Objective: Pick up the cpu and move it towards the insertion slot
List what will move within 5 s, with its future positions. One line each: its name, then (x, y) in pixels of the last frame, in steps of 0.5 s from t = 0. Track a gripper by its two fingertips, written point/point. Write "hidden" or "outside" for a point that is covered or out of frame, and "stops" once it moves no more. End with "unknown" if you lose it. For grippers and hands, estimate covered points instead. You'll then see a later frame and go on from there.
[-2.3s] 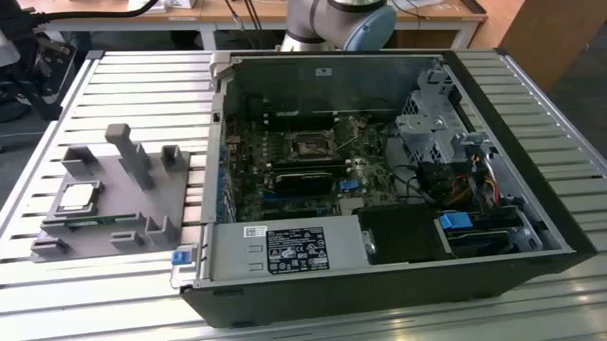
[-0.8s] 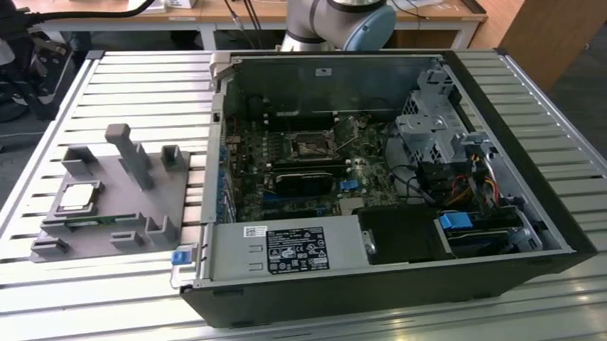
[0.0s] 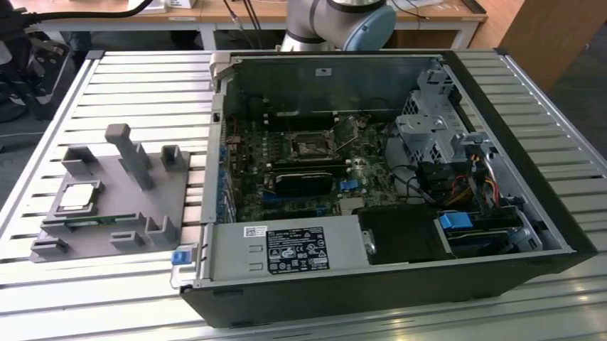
gripper: (47, 114)/(47, 114) (46, 115)/(45, 115) (45, 115)/(44, 115) (43, 115)/(42, 115) (42, 115)/(41, 115) (41, 115)/(40, 115) (40, 116)/(39, 116) (39, 116)/(38, 116) stops

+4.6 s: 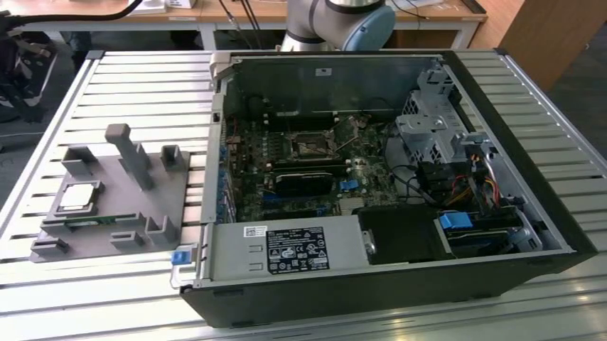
gripper: (36, 116)/(36, 116) (35, 117)/(34, 117) (35, 119)/(34, 119) (35, 121)/(35, 121) (36, 124)/(36, 124) (37, 126)/(37, 126) (40, 128)/(39, 128) (41, 130)/(40, 130) stops

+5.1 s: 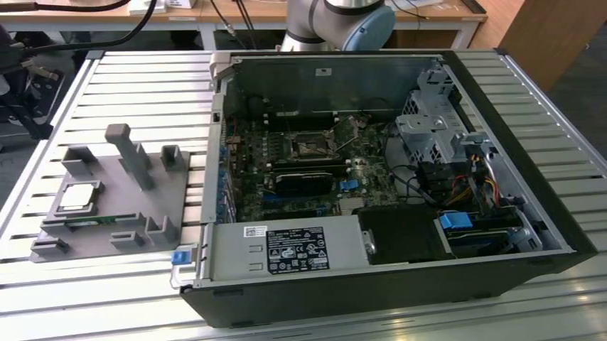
gripper: (44, 133)/(43, 133) (44, 134)/(44, 134) (45, 135)/(45, 135) (46, 137)/(46, 137) (48, 139)/(47, 139) (49, 141)/(49, 141) (50, 144)/(50, 144) (52, 147)/(51, 147) (53, 149)/(52, 149) (54, 151)/(53, 151) (55, 155)/(55, 155)

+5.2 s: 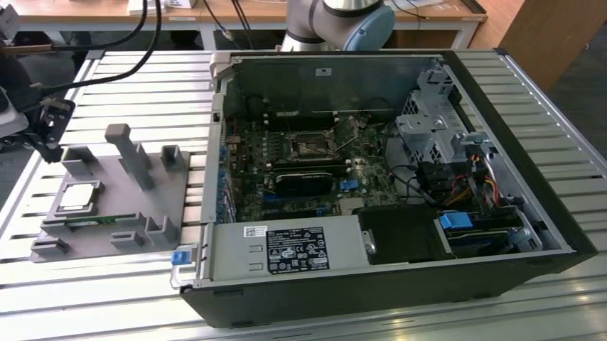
gripper: (55, 156)/(54, 157) (55, 161)/(54, 161) (54, 165)/(54, 165) (53, 168)/(53, 168) (59, 171)/(49, 171) (69, 173)/(45, 175) (77, 175)/(40, 178) (83, 177)/(37, 180) (86, 180)/(40, 183) (88, 183)/(43, 186) (90, 185)/(45, 189)

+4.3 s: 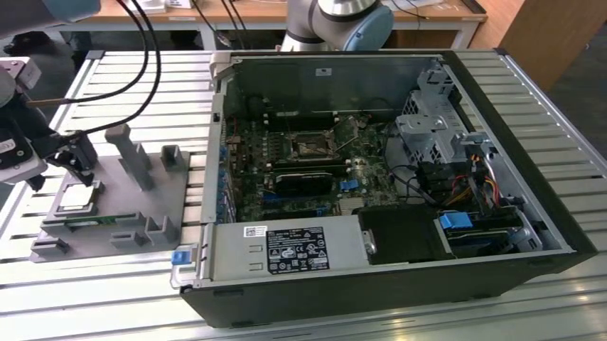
gripper: (87, 182)/(42, 185) (89, 184)/(44, 188) (91, 187)/(46, 190) (92, 188)/(48, 192) (93, 190)/(49, 193) (94, 191)/(50, 194) (94, 191)/(51, 195) stops

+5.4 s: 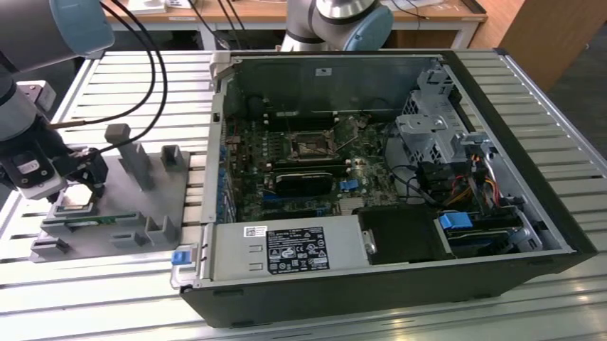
silver square CPU: (77, 195) (77, 195) (77, 195) (77, 195) (76, 194) (75, 194) (74, 193) (72, 191) (70, 188) (68, 186) (67, 185)
gripper: (98, 193)/(56, 197) (96, 194)/(59, 198) (96, 195)/(59, 199) (93, 196)/(64, 199) (93, 196)/(64, 199) (92, 195)/(63, 198) (91, 194)/(62, 197) (89, 192)/(59, 195) (87, 190)/(57, 193) (85, 188)/(55, 191) (83, 186)/(53, 189)

